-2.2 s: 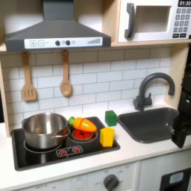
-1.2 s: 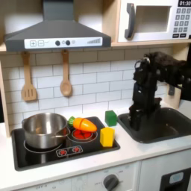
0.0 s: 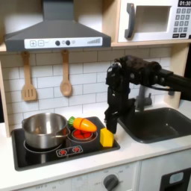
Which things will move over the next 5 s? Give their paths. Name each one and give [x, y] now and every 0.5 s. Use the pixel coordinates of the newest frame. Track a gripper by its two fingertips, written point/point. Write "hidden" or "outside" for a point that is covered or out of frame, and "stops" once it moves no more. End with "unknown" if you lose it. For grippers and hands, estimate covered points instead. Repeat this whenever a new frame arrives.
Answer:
yellow block: [107, 137] [107, 137] [107, 137] [107, 137] [107, 137] [107, 137] [107, 137] [107, 137] [107, 137] [106, 137] [102, 134]
gripper: [111, 131]/[124, 124] [110, 132]/[122, 125] [110, 130]/[121, 123] [102, 127]/[112, 121] [99, 130]/[110, 124] [100, 133]/[112, 127] [101, 135]/[113, 128] [101, 138]/[113, 132] [101, 141]/[112, 135] [102, 140]/[110, 135] [98, 137]/[107, 132]

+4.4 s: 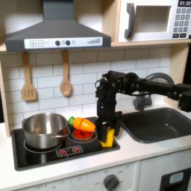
yellow block: [107, 137] [103, 135] [99, 132] [96, 132] [94, 133] [92, 135] stops
gripper: [102, 140]/[110, 136] [99, 138]/[108, 133] [95, 134]/[104, 129] [89, 136]/[98, 131] [88, 137]/[97, 132] [86, 139]/[97, 131] [85, 139]/[96, 132] [88, 136]/[99, 128] [92, 125]/[104, 117] [102, 119]/[114, 112] [103, 117]/[116, 111]

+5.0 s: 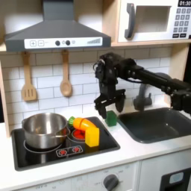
green block: [111, 118] [111, 118] [111, 118] [111, 118] [111, 118] [111, 118] [111, 118] [110, 119] [110, 122] [112, 126] [115, 128]
gripper: [103, 117]/[116, 111] [101, 114]/[114, 110] [105, 113]/[118, 110] [104, 114]/[117, 110] [102, 116]/[115, 113] [103, 117]/[115, 114] [106, 117]/[113, 116] [107, 117]/[113, 116] [105, 120]/[111, 118] [106, 124]/[113, 122] [114, 128]/[120, 125]

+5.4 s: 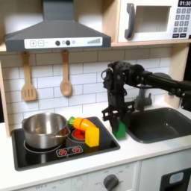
green block: [118, 130] [118, 130] [118, 131] [119, 132] [120, 133] [120, 134] [120, 134] [121, 134] [122, 133] stops
gripper: [115, 128]/[121, 126] [114, 128]/[121, 126] [114, 129]/[121, 127] [114, 131]/[121, 128] [111, 132]/[125, 127] [111, 131]/[125, 126] [111, 133]/[124, 128] [111, 133]/[124, 128] [114, 136]/[127, 130] [115, 139]/[128, 133] [115, 139]/[128, 133]

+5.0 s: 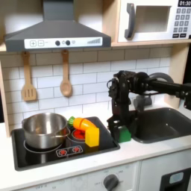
green block: [123, 134] [123, 134] [123, 134] [121, 134] [117, 128] [113, 123] [104, 115] [99, 109] [90, 108] [79, 108] [69, 109]
gripper: [115, 139]/[128, 133] [115, 139]/[128, 134] [116, 141]/[129, 136] [118, 140]/[127, 136] [118, 138]/[127, 134] [110, 128]/[119, 124] [100, 121]/[109, 117] [96, 112]/[104, 107] [92, 115]/[101, 109] [80, 113]/[90, 107] [65, 113]/[75, 107]

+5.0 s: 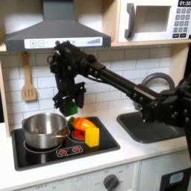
green block: [69, 109] [61, 112] [55, 115] [49, 120] [48, 127] [47, 132] [47, 136] stops
gripper: [65, 113]/[75, 107] [58, 115]/[68, 109] [52, 120]/[61, 114] [45, 123]/[55, 117] [44, 131]/[55, 124] [43, 133]/[56, 125] [45, 123]/[58, 115] [51, 112]/[64, 103] [69, 120]/[82, 111] [81, 125]/[94, 117] [89, 127]/[102, 121]

